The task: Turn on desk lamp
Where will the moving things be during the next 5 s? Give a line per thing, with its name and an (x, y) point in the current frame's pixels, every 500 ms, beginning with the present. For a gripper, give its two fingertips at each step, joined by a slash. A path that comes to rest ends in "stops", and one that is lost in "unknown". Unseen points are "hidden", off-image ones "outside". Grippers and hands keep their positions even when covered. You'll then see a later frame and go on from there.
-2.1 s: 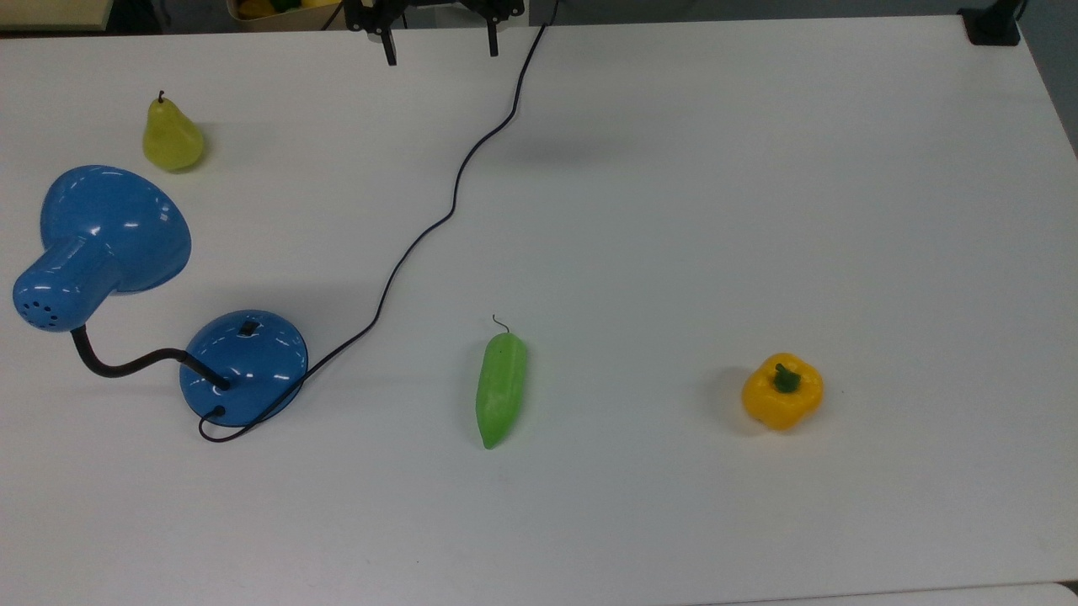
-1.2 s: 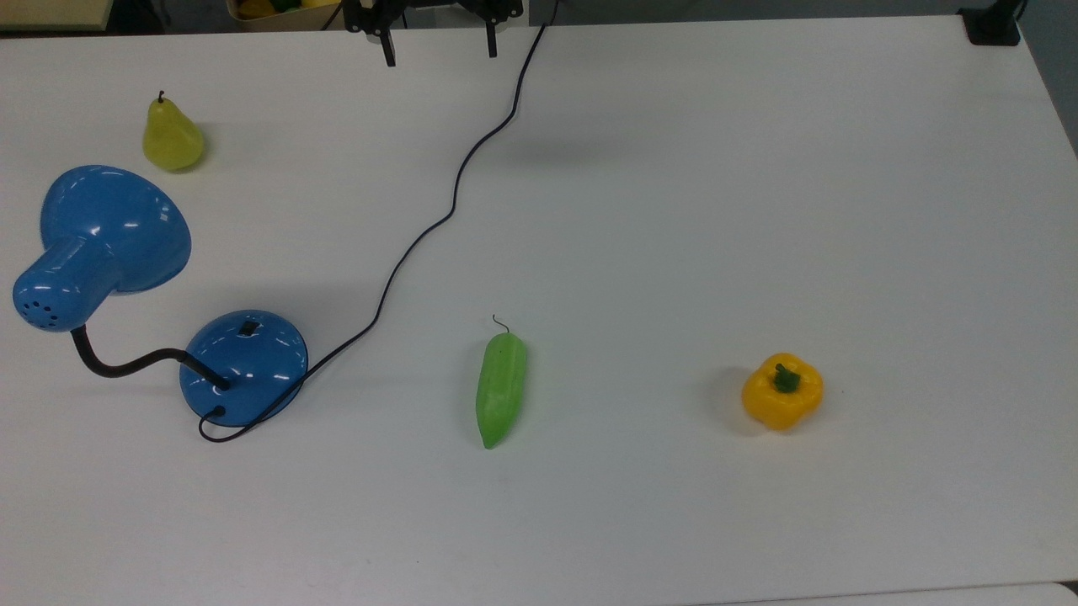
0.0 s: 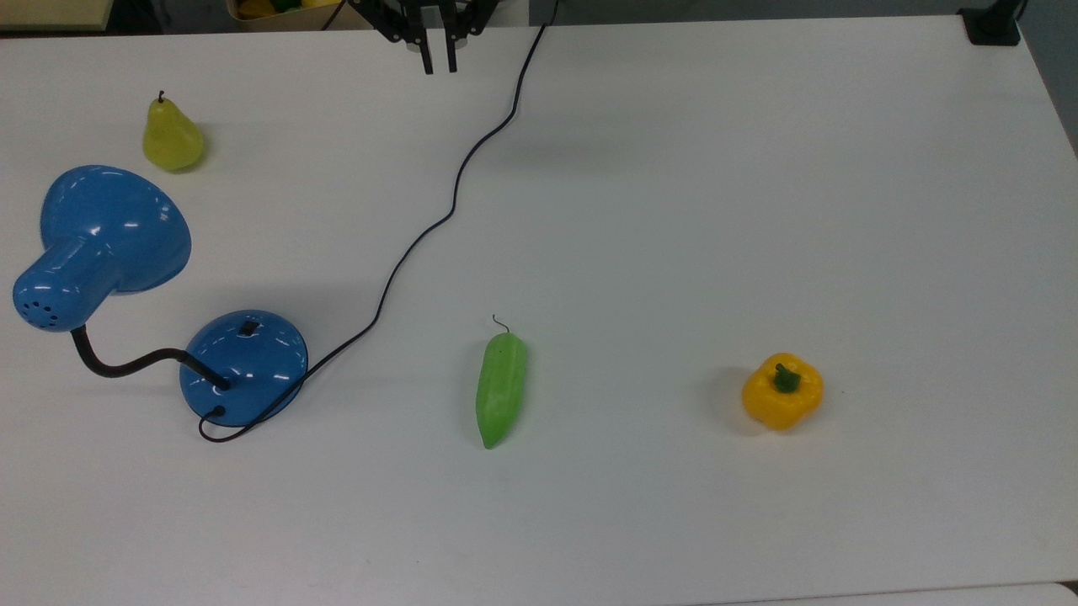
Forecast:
gripper: (429, 67)/(450, 65) (439, 66)/(440, 66) (439, 70)/(440, 70) (411, 123)/(412, 123) (369, 170)/(370, 170) (307, 223)/(308, 223) (256, 277)/(257, 277) (249, 307)/(250, 307) (243, 318)/(243, 318) (238, 327)/(239, 327) (235, 330)/(236, 330)

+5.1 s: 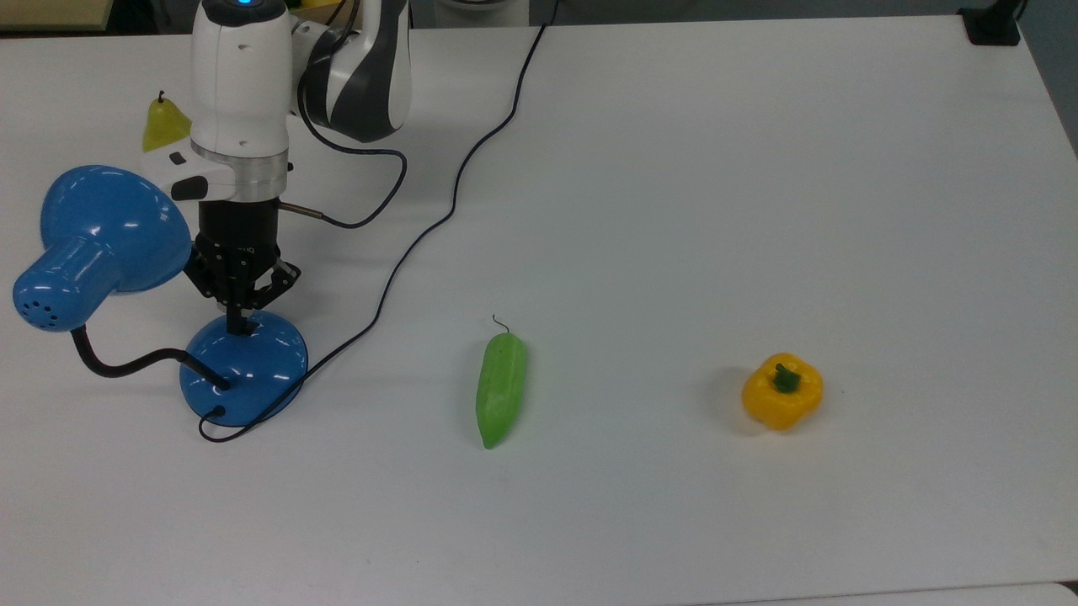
gripper: (235, 331)/(236, 331) (236, 331)/(237, 331) (236, 331)/(237, 332) (236, 332)/(237, 332) (234, 330)/(235, 331) (238, 298)/(238, 298) (273, 205)/(275, 205) (275, 96)/(323, 103) (299, 22)/(383, 30) (412, 26)/(502, 24) (415, 33)/(506, 32)

